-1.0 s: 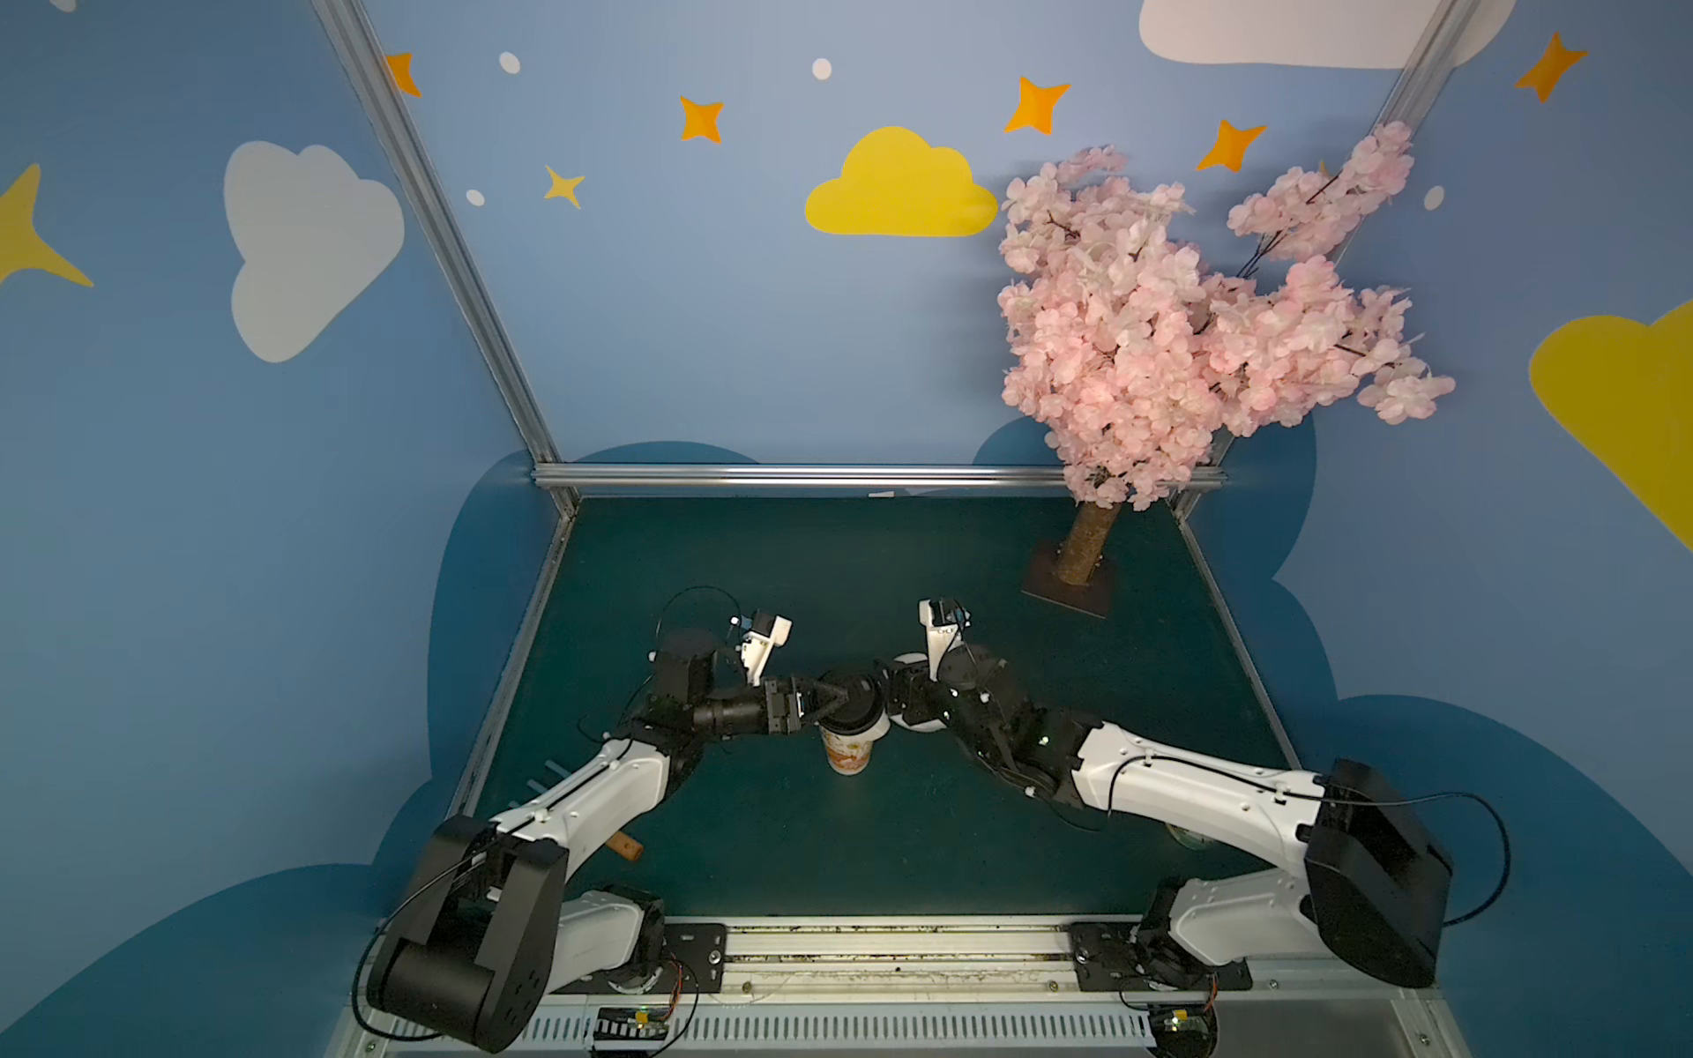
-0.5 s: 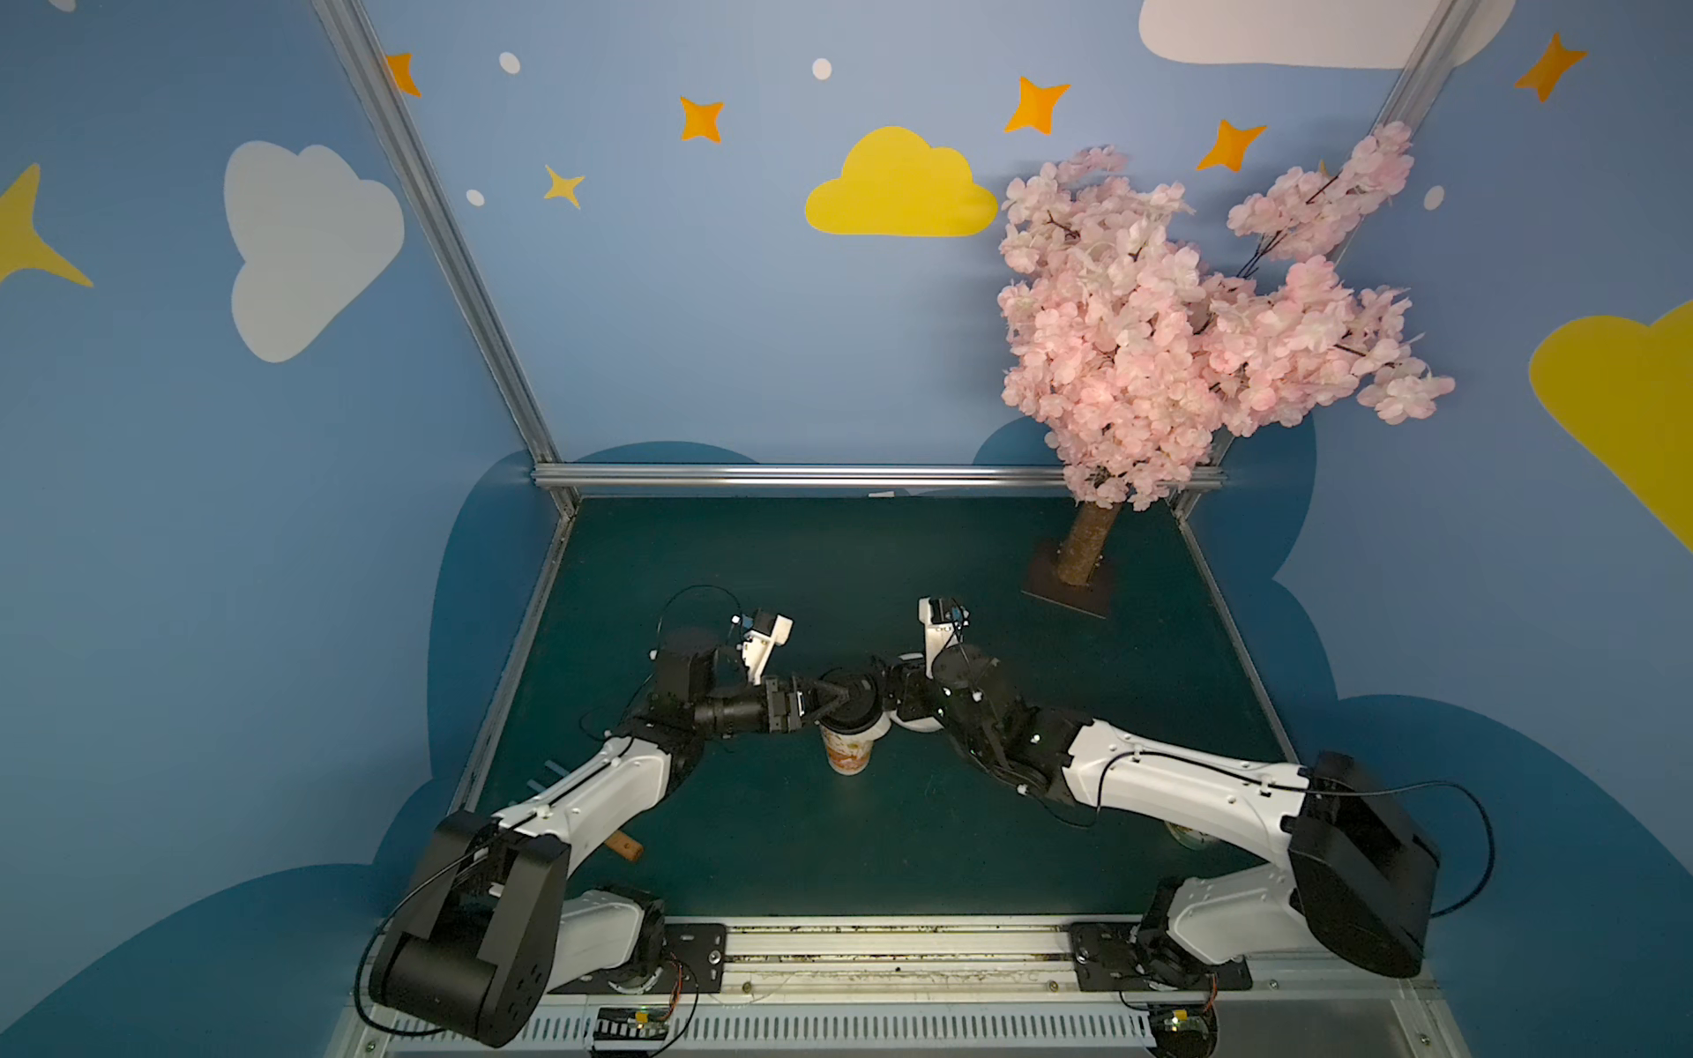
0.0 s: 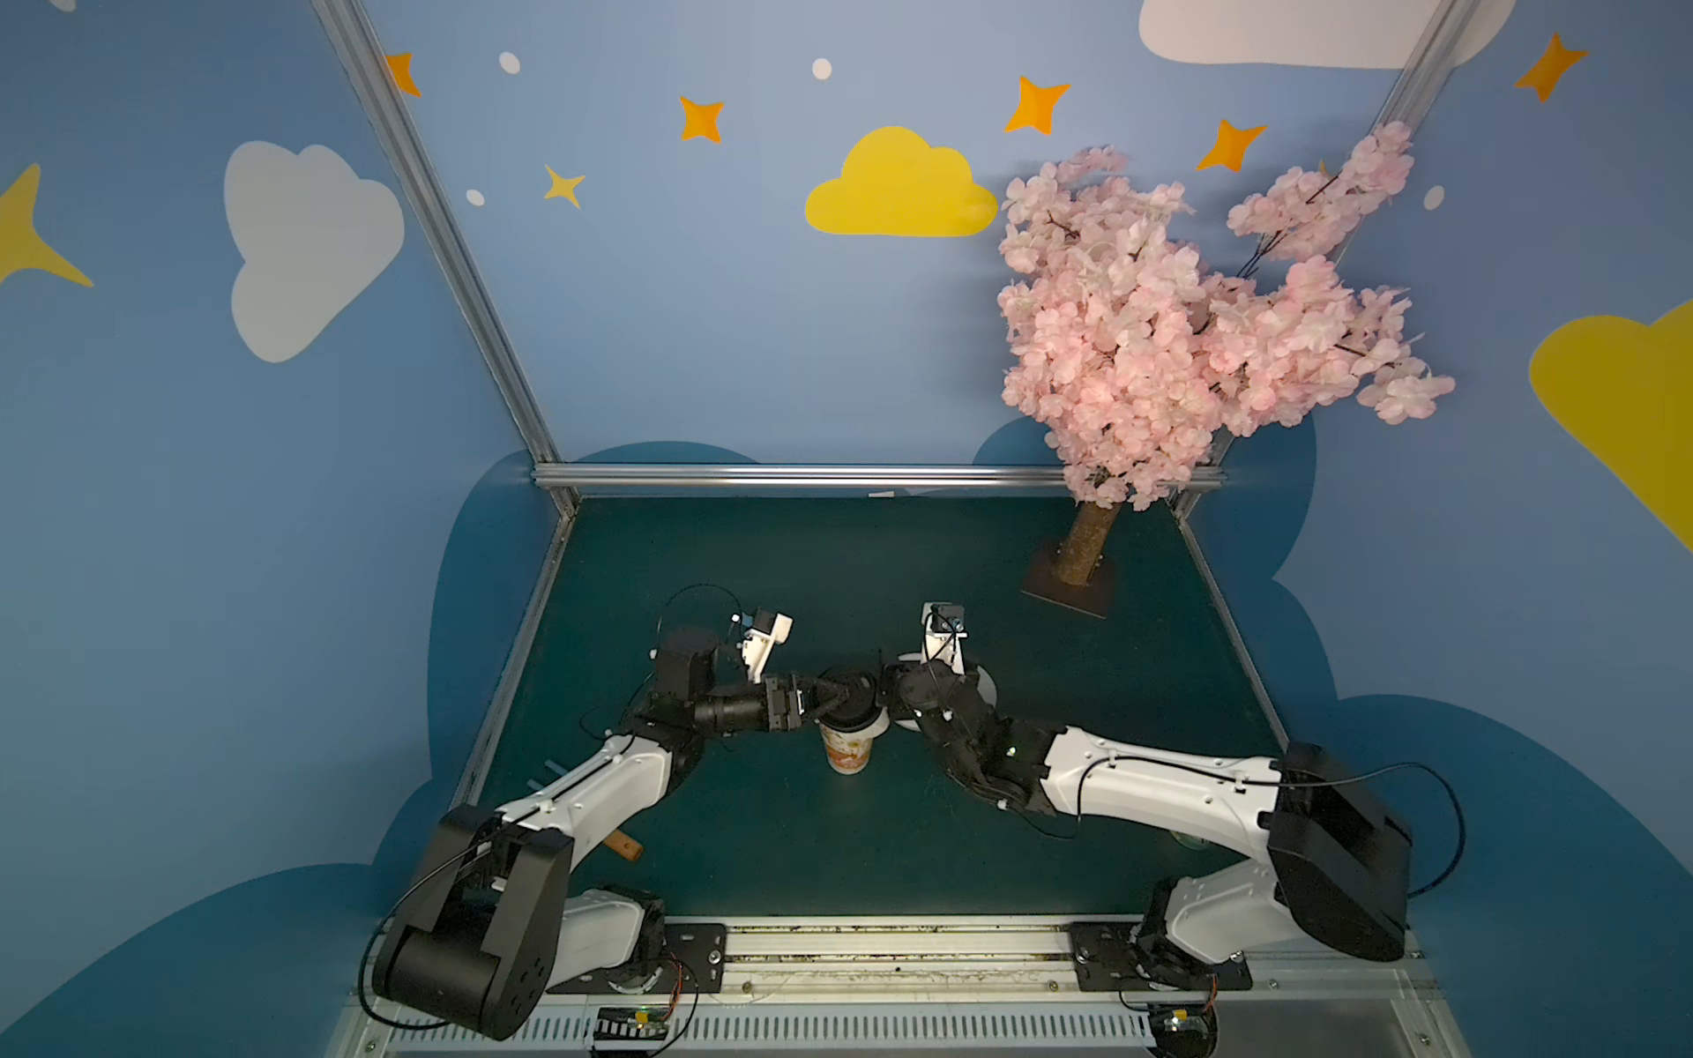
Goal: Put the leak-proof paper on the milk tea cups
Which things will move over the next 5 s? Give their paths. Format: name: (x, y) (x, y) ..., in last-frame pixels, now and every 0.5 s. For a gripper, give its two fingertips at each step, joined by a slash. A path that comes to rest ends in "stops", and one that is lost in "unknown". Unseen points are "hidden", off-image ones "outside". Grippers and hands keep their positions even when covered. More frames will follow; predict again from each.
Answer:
right gripper: (876, 661)/(870, 698) (886, 668)/(880, 702) (898, 667)/(897, 708) (902, 677)/(908, 724) (913, 732)/(912, 771) (884, 728)/(885, 766) (869, 723)/(876, 760) (866, 719)/(870, 747) (867, 717)/(872, 739) (885, 709)/(896, 735) (895, 686)/(913, 720)

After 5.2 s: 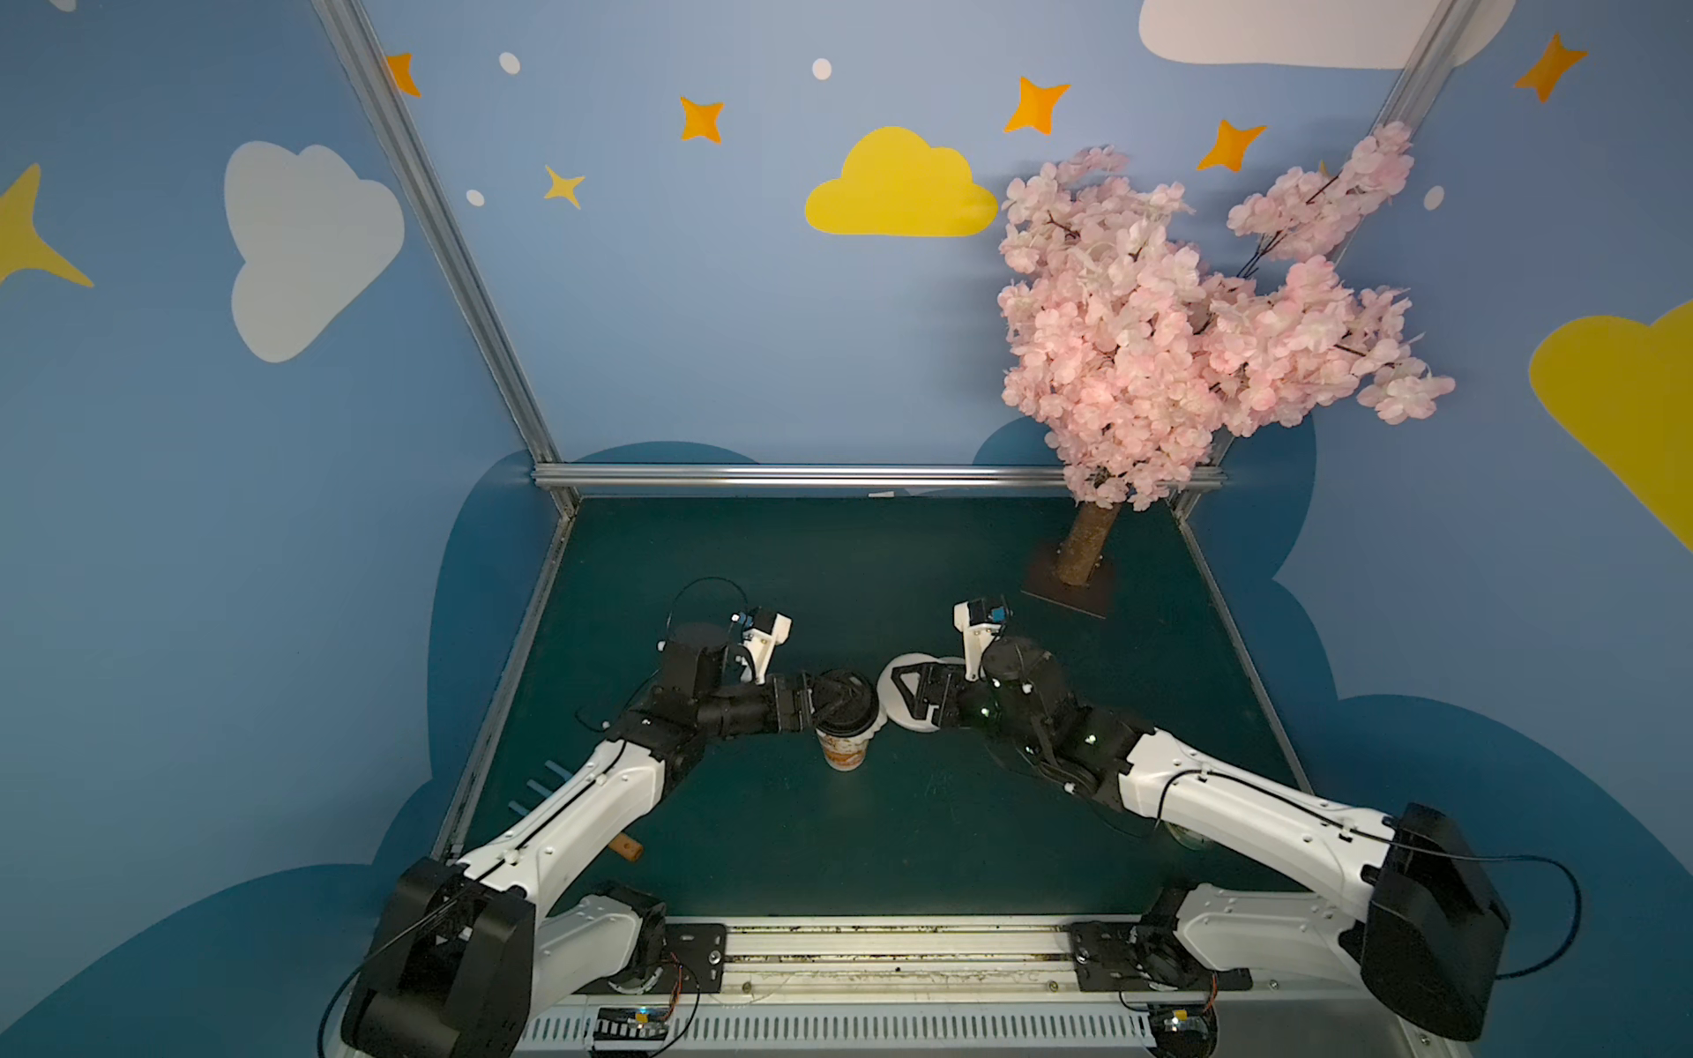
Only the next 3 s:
left gripper: (849, 690)/(841, 712) (849, 677)/(840, 700) (806, 667)/(802, 698) (708, 668)/(719, 707) (684, 666)/(695, 700) (703, 643)/(707, 687) (720, 643)/(720, 685)
right gripper: (894, 674)/(915, 712) (902, 667)/(921, 707) (957, 659)/(965, 697) (1063, 651)/(1051, 685) (1080, 651)/(1071, 683) stops

